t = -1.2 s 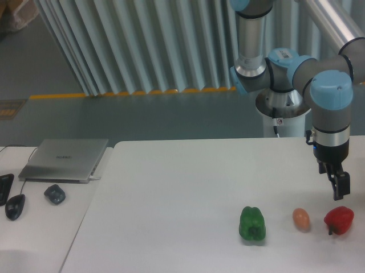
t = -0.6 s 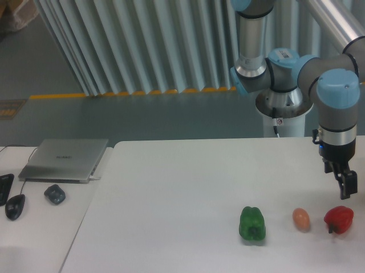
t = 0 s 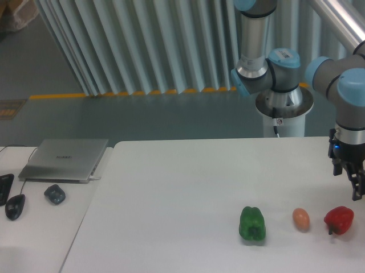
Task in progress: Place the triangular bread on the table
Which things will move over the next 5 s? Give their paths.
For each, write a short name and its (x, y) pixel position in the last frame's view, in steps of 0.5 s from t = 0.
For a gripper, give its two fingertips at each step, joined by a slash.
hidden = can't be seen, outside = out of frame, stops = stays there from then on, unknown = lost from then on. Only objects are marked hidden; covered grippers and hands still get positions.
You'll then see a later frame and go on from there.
gripper: (356, 199)/(337, 176) outside outside outside outside outside outside outside outside outside outside

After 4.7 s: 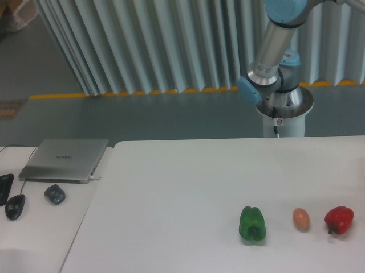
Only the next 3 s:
triangular bread: hidden (364, 175) (352, 179) (328, 183) (308, 182) (294, 181) (279, 180)
gripper: outside outside (362, 184)/(357, 175) (339, 185)/(335, 176) (319, 185)/(316, 175) (296, 185)/(294, 174) (284, 185)/(282, 173)

